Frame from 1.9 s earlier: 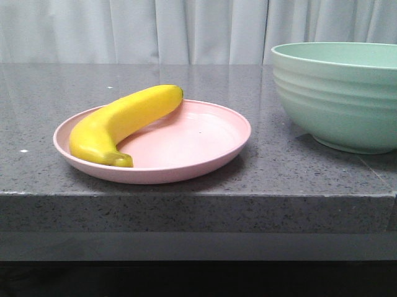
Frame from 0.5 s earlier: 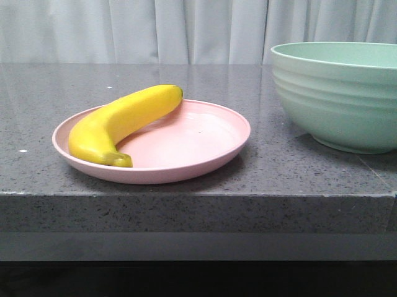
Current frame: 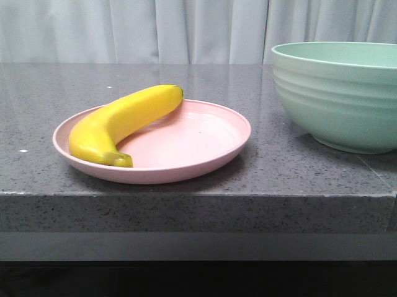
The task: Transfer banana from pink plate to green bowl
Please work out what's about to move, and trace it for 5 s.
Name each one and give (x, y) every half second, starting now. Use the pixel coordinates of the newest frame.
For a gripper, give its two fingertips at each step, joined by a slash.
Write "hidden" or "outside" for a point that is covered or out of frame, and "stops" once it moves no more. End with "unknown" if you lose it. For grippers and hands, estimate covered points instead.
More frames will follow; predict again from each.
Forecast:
yellow banana: (121, 122) (121, 122) (121, 122) (121, 122) (121, 122) (129, 117) (136, 100) (105, 21) (99, 7) (98, 6) (172, 17)
robot's left gripper: outside outside outside (46, 86)/(90, 86) (70, 135)/(112, 138) (85, 143)/(112, 145) (105, 118)/(127, 119) outside outside outside outside

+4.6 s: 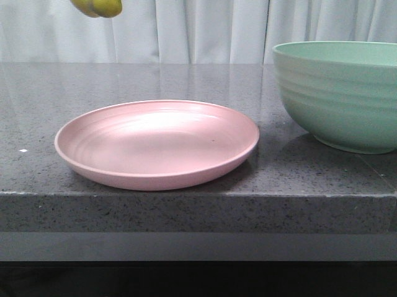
yellow banana: (97, 6) (188, 20) (279, 34) (350, 46) (344, 51) (340, 58) (337, 64) (335, 68) stops
robot's right gripper: outside outside outside outside (334, 29)/(354, 32) (332, 19)/(357, 25) outside outside outside outside outside

